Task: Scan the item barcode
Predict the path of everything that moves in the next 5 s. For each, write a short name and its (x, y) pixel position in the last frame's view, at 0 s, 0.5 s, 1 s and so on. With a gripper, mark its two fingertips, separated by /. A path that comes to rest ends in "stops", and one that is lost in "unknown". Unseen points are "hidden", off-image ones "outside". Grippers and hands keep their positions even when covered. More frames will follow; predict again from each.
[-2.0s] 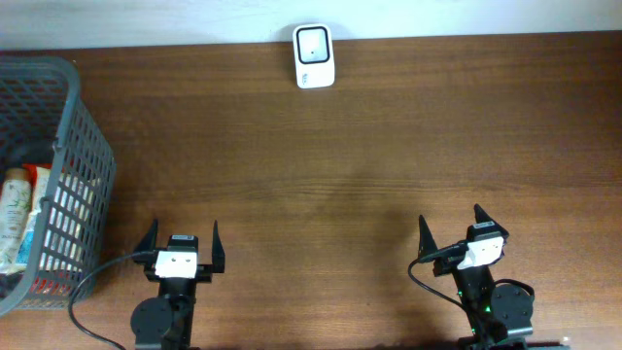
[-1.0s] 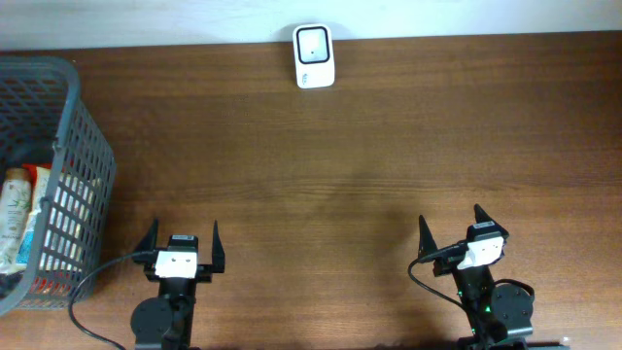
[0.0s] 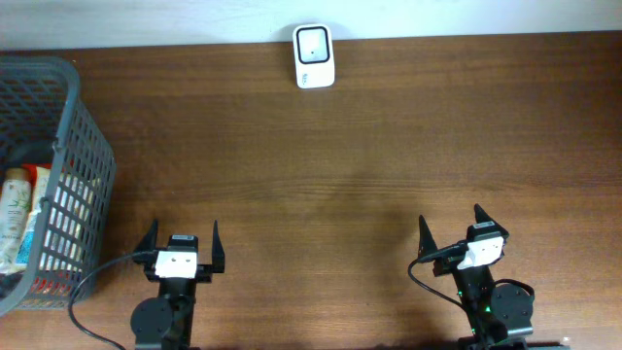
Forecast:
pale yellow and blue snack bag: (35, 219) (35, 219) (35, 219) (35, 219) (35, 219) (35, 214) (109, 127) (270, 138) (289, 170) stops
left gripper: (155, 220)/(216, 222) (144, 202)/(208, 205) (236, 124)/(233, 146) outside (27, 160)/(43, 183) (25, 180)/(39, 196) outside (286, 109)/(277, 128) (301, 140)/(292, 157) (283, 127)/(275, 147) (264, 115)/(258, 137)

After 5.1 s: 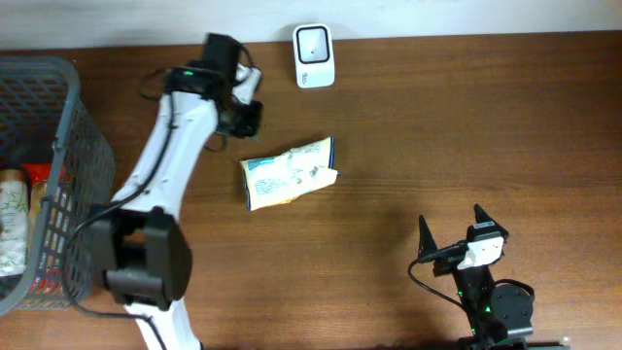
grey plastic basket: (47, 181) (47, 181) (47, 181) (47, 181) (47, 181) (47, 181) (58, 175) stops
pale yellow and blue snack bag: (289, 173) (289, 173) (289, 173) (289, 173) (289, 173) (289, 173) (289, 173) (296, 174) (328, 180) stops
orange spaghetti packet: (45, 228) (45, 228) (45, 228) (45, 228) (38, 210) (20, 165) (88, 108) (230, 182) (249, 187) stops
white tube with gold cap: (13, 223) (13, 223) (13, 223) (13, 223) hidden (10, 223) (30, 216) stops
left gripper: (260, 113)/(255, 135) (116, 91)/(125, 118) (29, 116)/(45, 140) (28, 182)/(43, 197) (22, 181)/(39, 193) (10, 146)/(31, 160) (79, 101)/(109, 107) (204, 144)/(224, 153) (141, 36)/(147, 76) (90, 110)/(102, 134) (39, 184)/(57, 192)

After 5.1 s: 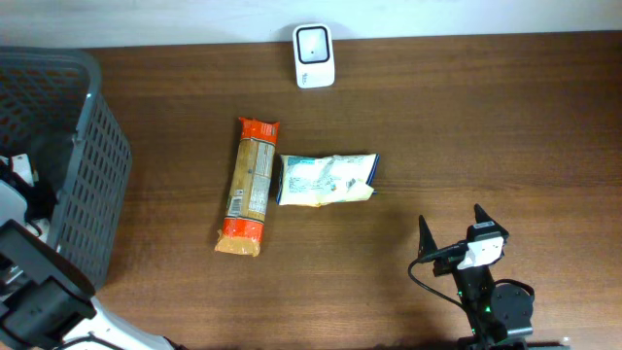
grey plastic basket: (58, 175) (58, 175) (58, 175) (58, 175) (58, 175) (58, 175) (58, 175) (58, 175) (55, 175) (46, 175) (37, 176)
white tube with gold cap: (30, 216) (93, 206) (156, 196) (219, 187) stops
small teal tissue pack: hidden hidden hidden (27, 217) (27, 217) (27, 217) hidden (224, 128) hidden (271, 184) (271, 184)
left gripper: (29, 199)/(49, 204) (90, 152)/(103, 167) (151, 104)/(158, 130) (212, 56)/(213, 93) outside (23, 209)/(43, 214) outside (250, 145)/(247, 171) (254, 167)/(250, 193) (191, 138)/(187, 172) (155, 119)/(148, 156)

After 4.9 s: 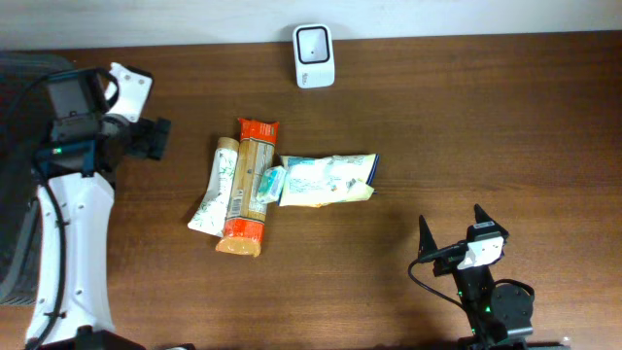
pale yellow and blue snack bag: (328, 180) (328, 180) (328, 180) (328, 180) (328, 180) (328, 181) (327, 183) (327, 183) (327, 183) (328, 175) (329, 164)
small teal tissue pack: (271, 184) (271, 184) (271, 184) (271, 184) (271, 184) (273, 186) (288, 195) (322, 207) (311, 234) (315, 234) (329, 222)
left gripper: (169, 122)/(161, 157) (149, 120)/(145, 158) (159, 127)/(157, 164) (169, 133)/(169, 170) stops
right gripper: (421, 216)/(476, 204) (418, 213)/(473, 200) (413, 208)/(467, 191) (408, 204)/(460, 183) (359, 191)/(351, 163) (277, 183)/(275, 162) (292, 195)/(285, 179) (328, 204)/(319, 193) (318, 228)/(305, 219) (322, 226)/(307, 220) (338, 211)/(320, 210)

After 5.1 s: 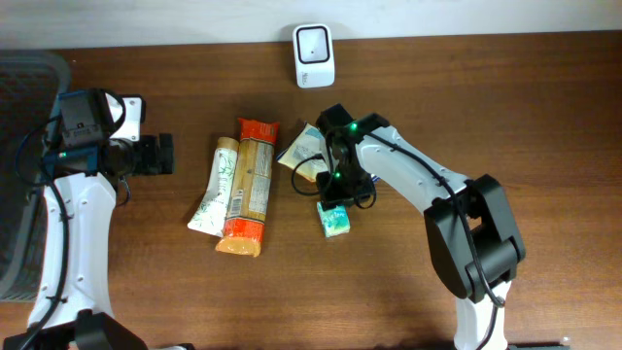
small teal tissue pack: (333, 219) (317, 220) (295, 222) (295, 222) (295, 222) (309, 185) (325, 141) hidden (322, 34) (391, 64) (479, 181)
right gripper: (342, 207)/(324, 207) (330, 213)/(315, 208) (309, 220)/(296, 205) (308, 224)/(296, 206) (307, 227)/(296, 207) (319, 196)/(315, 180) (330, 134)/(337, 126) (321, 19)/(342, 19) (313, 37)/(336, 35) (393, 82)/(393, 56) (482, 187)/(472, 171)

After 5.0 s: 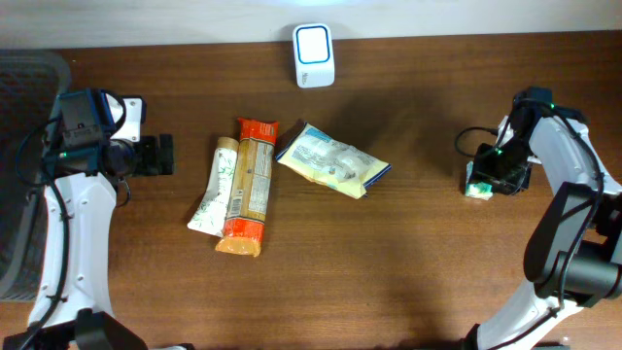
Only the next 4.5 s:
pale yellow and blue snack bag: (333, 161) (333, 161) (339, 165) (345, 167) (345, 174) (343, 181) (347, 193) (380, 181) (412, 161) (369, 166)
right gripper: (482, 187)/(472, 171) (356, 135)/(354, 117) (336, 181)/(324, 161) (347, 179)/(333, 164) (349, 174)/(335, 161) (342, 168)/(329, 154) (325, 180)/(306, 173) (355, 169)/(335, 168) (413, 156)/(397, 149) (388, 175)/(377, 160)

